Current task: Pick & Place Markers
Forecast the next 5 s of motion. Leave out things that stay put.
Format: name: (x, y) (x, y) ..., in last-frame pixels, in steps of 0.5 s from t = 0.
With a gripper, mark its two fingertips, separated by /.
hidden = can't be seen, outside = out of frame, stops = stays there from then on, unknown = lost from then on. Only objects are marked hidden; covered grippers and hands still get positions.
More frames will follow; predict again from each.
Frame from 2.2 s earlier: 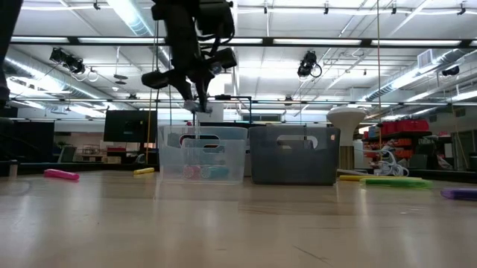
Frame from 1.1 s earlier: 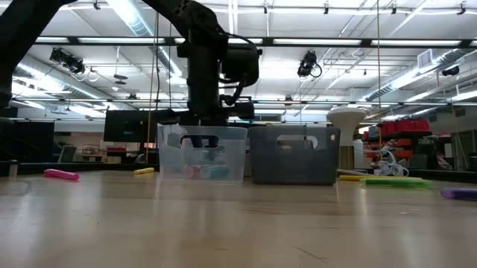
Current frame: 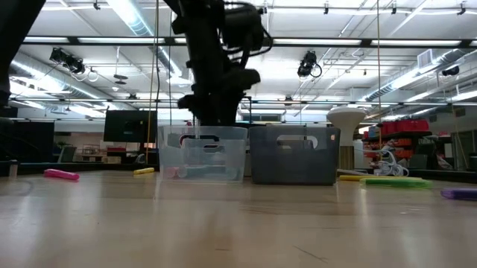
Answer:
robot's left gripper: (217, 141)/(229, 139) (246, 99)/(250, 93) (210, 32)/(208, 16) outside outside outside outside outside outside outside outside

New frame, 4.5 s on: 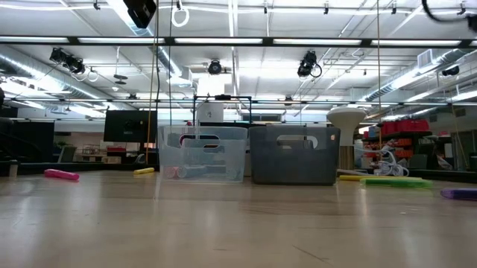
light blue marker: hidden hidden hidden (470, 152) (450, 54) (378, 22) (301, 11) hidden hidden hidden hidden
robot's right gripper: outside outside outside outside outside (380, 35)/(383, 40) outside/(279, 2) outside outside outside outside

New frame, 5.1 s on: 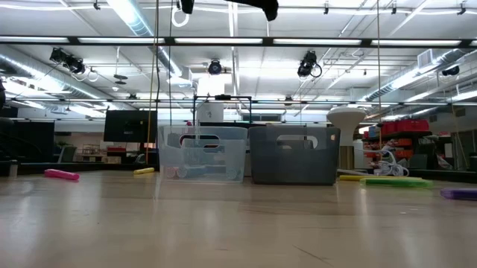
light blue marker: hidden (203, 45) (203, 70) (204, 100) (204, 131) (207, 147) (210, 159) (214, 172) stops
robot's left gripper: outside (218, 35)/(221, 29) (179, 84)/(185, 80) (195, 118)/(201, 117) (208, 134)/(215, 133) (212, 168)/(218, 167) (208, 170)/(230, 166) (212, 155)/(232, 151) (194, 125)/(213, 120) (172, 109)/(191, 107) (145, 105)/(164, 107)

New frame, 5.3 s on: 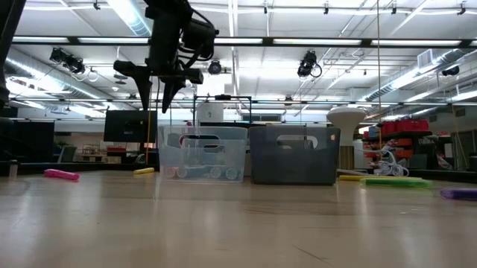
yellow marker: (144, 171) (144, 171) (144, 171) (144, 171) (144, 171) (144, 171) (156, 138) (171, 96) (189, 38) hidden hidden
robot's left gripper: (146, 109)/(163, 111) (141, 116)/(156, 117) (142, 120)/(157, 121) (136, 155)/(151, 155) (135, 173)/(151, 172) (139, 174)/(141, 174) (153, 152)/(154, 151) (166, 101)/(168, 100) (174, 55)/(174, 54) outside outside

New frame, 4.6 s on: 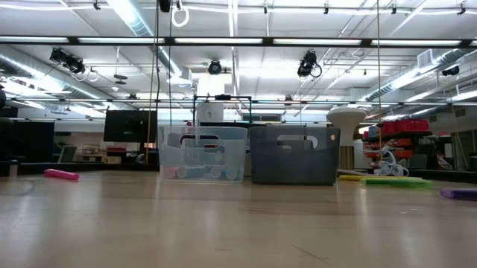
yellow marker: hidden hidden hidden hidden hidden hidden hidden (308, 77) (304, 112) (301, 148) (300, 169)
robot's left gripper: outside outside outside outside outside outside (226, 3)/outside outside (218, 5)/outside stops
robot's right gripper: outside outside outside outside outside outside (322, 41)/(324, 42) (301, 84)/(303, 85) (300, 139)/(302, 139) (304, 165)/(306, 165) (298, 164)/(312, 166)

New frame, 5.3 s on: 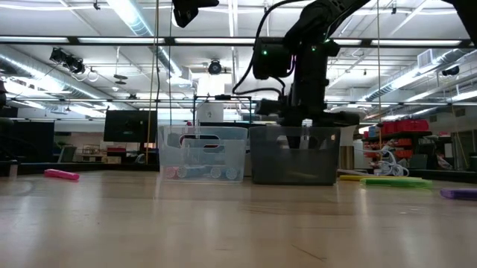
pink marker: (62, 175) (62, 175) (62, 175) (62, 175) (62, 175) (62, 175) (62, 175) (62, 175) (68, 175) (92, 164) (121, 141)
robot's left gripper: (218, 3)/outside (220, 5)/outside (220, 16)/(224, 1) (193, 47)/(204, 35) (102, 71)/(119, 70) (43, 108)/(66, 113) (50, 163)/(76, 163) (53, 173)/(78, 174) (64, 180)/(74, 181) (85, 167)/(89, 167) (118, 139)/(120, 138)
robot's right gripper: (295, 159)/(308, 160) (254, 87)/(261, 94) outside/(231, 7) outside outside outside outside outside outside outside outside

